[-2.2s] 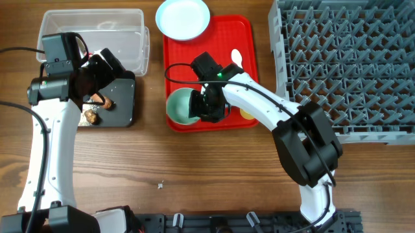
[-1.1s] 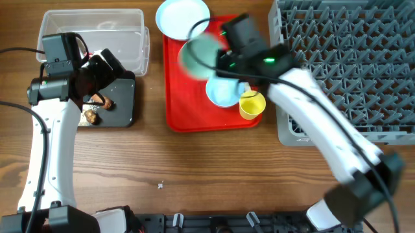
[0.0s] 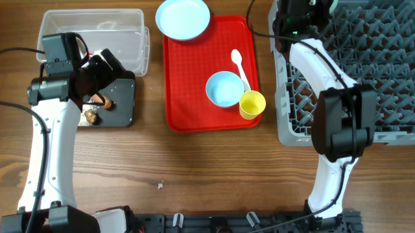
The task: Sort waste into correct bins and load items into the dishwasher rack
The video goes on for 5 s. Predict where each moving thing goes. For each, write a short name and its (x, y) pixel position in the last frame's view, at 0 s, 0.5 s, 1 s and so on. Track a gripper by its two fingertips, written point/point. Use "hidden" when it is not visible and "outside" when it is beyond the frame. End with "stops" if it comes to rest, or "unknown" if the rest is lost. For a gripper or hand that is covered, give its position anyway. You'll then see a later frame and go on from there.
pale green bowl: (324, 4) (319, 6) (313, 9) (302, 21) (296, 27) stops
light blue bowl: (224, 89) (224, 89) (224, 89) (224, 89) (224, 89) (224, 89) (224, 89) (223, 88) (218, 83) (215, 79) hidden
robot's right gripper: outside (326, 3)/(327, 3) (320, 11)/(321, 11) (293, 13)/(315, 6) (276, 7)/outside (231, 51)/(257, 45) (230, 61)/(243, 58) (227, 74)/(238, 71) (232, 75)/(232, 75) (237, 64)/(237, 64) (355, 10)/(355, 10)

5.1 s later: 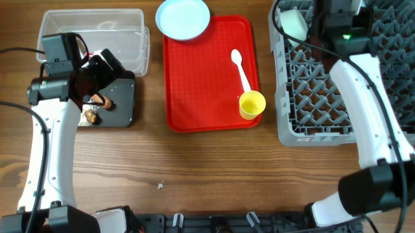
light blue bowl: hidden (365, 8) (356, 10) (348, 12) (344, 14) (340, 16) (333, 22) (325, 29) stops
robot's right gripper: (365, 14)/(365, 14) outside outside outside outside (339, 2)/outside outside outside outside (217, 1)/(246, 13) (189, 24)/(212, 38)

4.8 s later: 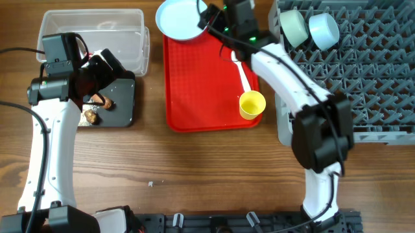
light blue plate: (183, 18) (183, 18) (183, 18) (183, 18) (182, 27) (187, 24) (216, 7) (267, 14) (297, 32) (327, 50) (328, 55)
robot's right gripper: (200, 16)/(225, 31) (190, 28)/(211, 43) (197, 26)/(208, 35) (199, 30)/(208, 38) (206, 39)/(206, 39) (211, 41)/(212, 41) outside (333, 12)/(333, 12) (400, 36)/(400, 36) (357, 43)/(358, 43) (340, 44)/(340, 43)

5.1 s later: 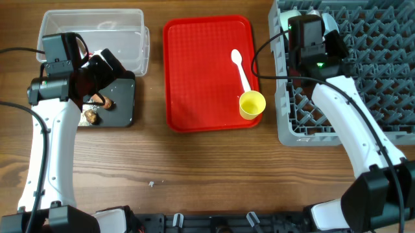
yellow cup: (252, 105) (252, 105) (252, 105) (252, 105) (252, 105) (252, 105) (252, 105) (252, 105) (240, 91) (215, 59) (202, 42)
robot's left gripper: (93, 84)/(119, 64) (93, 84)/(119, 64) (93, 84)/(119, 64) (93, 84)/(119, 64) (92, 80)/(118, 59) (159, 73)/(185, 64) (223, 87)/(250, 91) (234, 93)/(243, 95) (239, 97)/(239, 97) (193, 49)/(193, 49) (198, 47)/(198, 47)
robot's right gripper: (338, 43)/(338, 43) (303, 40)/(338, 26) (246, 53)/(277, 35) (236, 68)/(261, 62) (246, 60)/(274, 60) (270, 45)/(301, 49) (301, 47)/(331, 58) (301, 50)/(331, 60) (300, 50)/(331, 61) (269, 45)/(293, 46) (223, 56)/(226, 36)

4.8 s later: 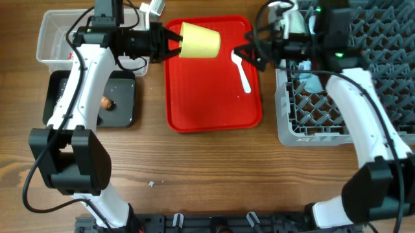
yellow cup: (200, 41) (206, 44) (211, 47) (236, 39) (294, 41) (324, 74) (327, 100) (319, 106) (313, 114) (309, 115) (305, 115)
robot's left gripper: (193, 45)/(193, 45) (205, 50)/(205, 50) (207, 51)/(207, 50) (205, 55)/(209, 46) (193, 58)/(217, 54) (183, 53)/(212, 53) stops
robot's right gripper: (233, 52)/(241, 36) (211, 62)/(212, 39) (210, 58)/(211, 42) (244, 38)/(247, 28) (294, 42)/(303, 49) (317, 71)/(338, 80) (317, 94)/(341, 102) (308, 99)/(331, 105) (303, 111)/(325, 117) (300, 112)/(322, 117) (295, 110)/(327, 117)

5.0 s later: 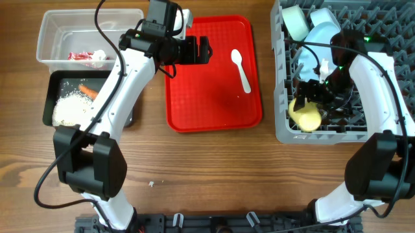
white plastic spoon: (241, 71) (241, 71) (241, 71) (241, 71) (241, 71) (242, 71) (243, 70) (243, 70) (243, 71) (244, 70) (258, 57)
robot's left gripper: (182, 53)/(211, 53) (182, 53)/(211, 53) (182, 53)/(211, 53) (172, 51)/(202, 50) (118, 52)/(149, 39) (110, 52)/(140, 38) stops
robot's right gripper: (295, 110)/(327, 117) (299, 91)/(333, 98) (260, 37)/(292, 35) (238, 44)/(263, 42) (235, 58)/(251, 56) (237, 65)/(247, 64) (242, 65)/(243, 65) (240, 65)/(243, 65) (241, 67)/(242, 67) (241, 65)/(243, 64) (244, 57)/(246, 57)

